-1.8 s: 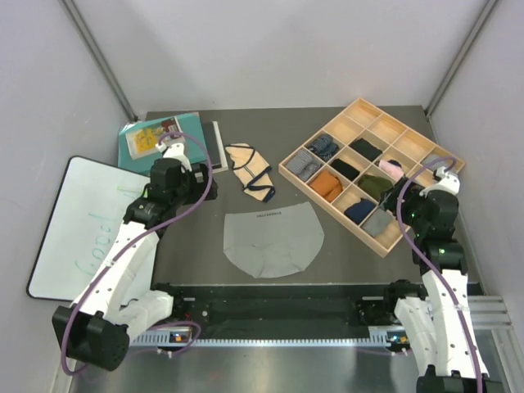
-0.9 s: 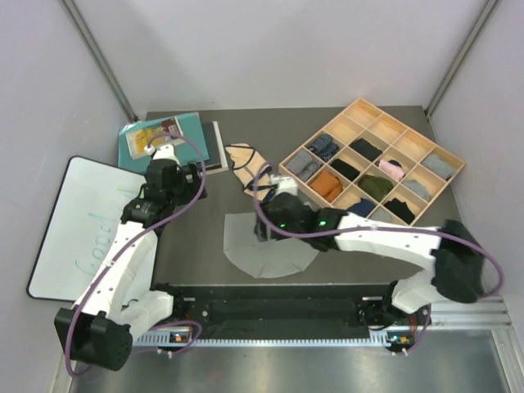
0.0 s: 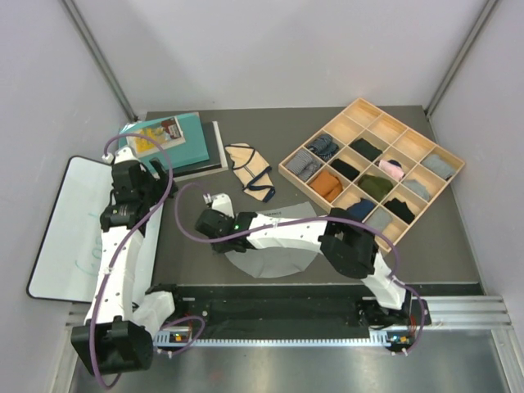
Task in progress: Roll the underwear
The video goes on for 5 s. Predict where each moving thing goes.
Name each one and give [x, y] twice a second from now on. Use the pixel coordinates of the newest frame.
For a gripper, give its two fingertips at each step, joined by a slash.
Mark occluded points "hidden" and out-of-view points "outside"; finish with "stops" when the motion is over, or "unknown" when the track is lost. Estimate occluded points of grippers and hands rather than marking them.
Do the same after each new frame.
grey underwear: [273, 240] [273, 240] [273, 240] [273, 240] [276, 242] [279, 242] [284, 241] [287, 240] [289, 239] stops
robot's left gripper: [148, 196]/[172, 182] [150, 196]/[173, 181] [150, 196]/[174, 181] [151, 196]/[174, 181] [151, 195]/[174, 181] [156, 195]/[178, 182] [159, 195]/[180, 183] stops
robot's right gripper: [217, 246]/[229, 242] [219, 246]/[228, 243] [222, 246]/[227, 244] [226, 246]/[226, 246] [232, 251]/[232, 251] [251, 241]/[251, 241] [269, 235]/[269, 235] [283, 229]/[283, 229] [294, 224]/[294, 224] [303, 222]/[303, 222] [310, 222]/[310, 222]

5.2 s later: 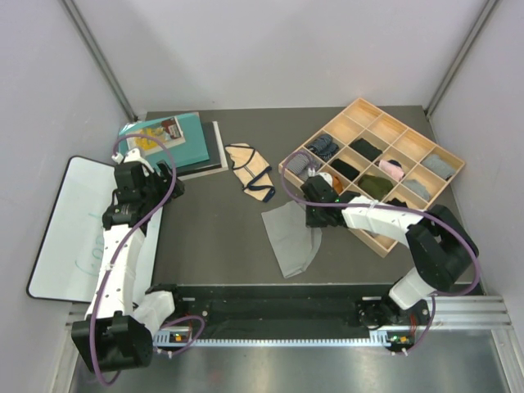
robot's right gripper: [311, 222]/[311, 222] [316, 227]/[316, 227] [318, 225]/[318, 225] [316, 224]/[325, 224] [320, 228]/[326, 228] [316, 228]/[320, 228] [319, 229]/[319, 229] [312, 229]/[312, 229] [294, 233]/[294, 233] [283, 235]/[283, 235] [281, 239]/[281, 239]

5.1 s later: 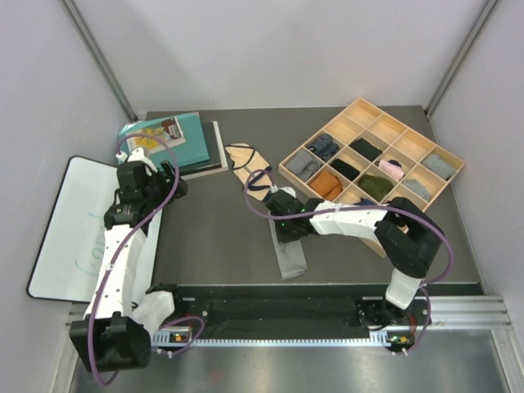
grey underwear: [287, 243] [287, 243] [287, 243] [287, 243] [287, 243] [287, 240] [287, 236] [287, 233] stops
robot's left gripper: [167, 195]/[187, 184] [167, 195]/[187, 184] [196, 196]/[215, 192] [242, 227]/[260, 225] [255, 228]/[271, 225] [262, 221]/[276, 218] [272, 216]/[275, 216] [277, 208]/[277, 208] [263, 203]/[280, 201] [227, 192]/[247, 187] [219, 192]/[238, 186]
robot's right gripper: [281, 240]/[281, 240] [270, 239]/[283, 236] [298, 254]/[315, 248] [302, 264]/[315, 261] [297, 263]/[307, 261] [294, 263]/[304, 262] [294, 263]/[306, 262] [298, 263]/[314, 259] [293, 263]/[308, 253] [288, 264]/[299, 247] [287, 269]/[293, 255]

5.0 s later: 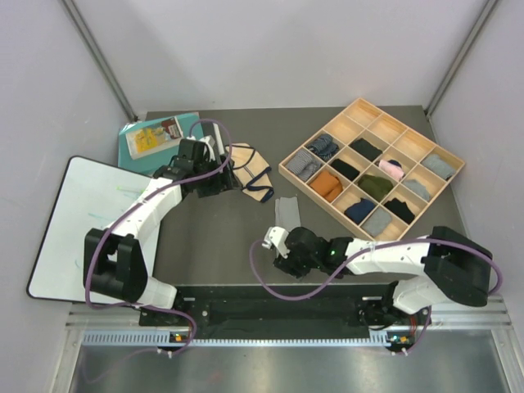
robot's left gripper: [219, 192]/[238, 186] [218, 192]/[237, 186] [218, 192]/[237, 186] [218, 192]/[237, 186] [219, 192]/[238, 187] [220, 193]/[239, 187] [226, 213]/[245, 209] [243, 238]/[260, 236] [260, 239]/[277, 239] [266, 241]/[279, 241] [272, 238]/[276, 238]
robot's right gripper: [287, 269]/[293, 255] [283, 263]/[285, 258] [284, 264]/[284, 264] [288, 266]/[288, 266] [288, 255]/[288, 255] [286, 246]/[286, 246] [286, 242]/[286, 242] [286, 240]/[286, 240] [286, 240]/[286, 240] [286, 240]/[286, 240] [283, 240]/[289, 235]

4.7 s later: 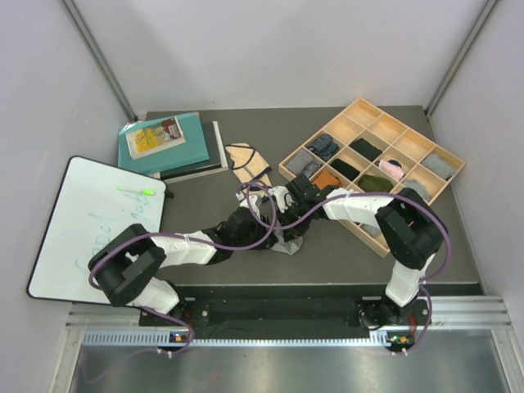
grey underwear: [289, 230] [289, 228] [289, 227] [290, 227] [290, 228] [291, 228] [290, 228] [282, 239] [282, 242] stops
robot's left gripper: [268, 239]/[277, 239] [272, 238]/[276, 238] [273, 239]/[277, 239] [272, 239]/[277, 239] [269, 239]/[280, 238] [277, 238]/[285, 237] [280, 242]/[280, 242] [271, 252]/[271, 252] [267, 258]/[267, 258] stops
robot's right gripper: [285, 240]/[286, 239] [287, 237]/[299, 229] [294, 242]/[310, 237] [297, 242]/[305, 241] [301, 241]/[303, 241] [301, 241]/[303, 241] [298, 241]/[308, 239] [282, 258]/[294, 243] [274, 278]/[283, 261] [273, 274]/[280, 261] [273, 269]/[276, 265]

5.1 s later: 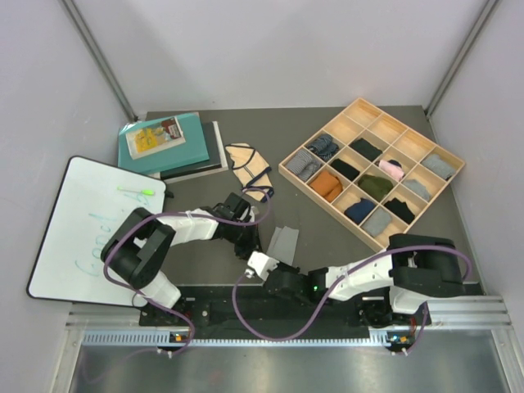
robot's left gripper: [267, 263]/[267, 263] [252, 247]/[264, 241] [258, 241]/[267, 240] [263, 246]/[272, 248] [265, 251]/[274, 255] [268, 251]/[277, 255] [273, 250]/[273, 250] [278, 244]/[278, 244] [282, 244]/[282, 244] [282, 244]/[282, 244] [277, 247]/[277, 247]
robot's right gripper: [275, 268]/[275, 267] [275, 265]/[275, 265] [277, 264]/[277, 264] [279, 261]/[279, 261] [277, 259]/[277, 259] [277, 259]/[277, 259] [277, 259]/[278, 258] [284, 245]/[299, 238] [299, 251]/[318, 249] [285, 250]/[303, 247] [282, 247]/[299, 245]

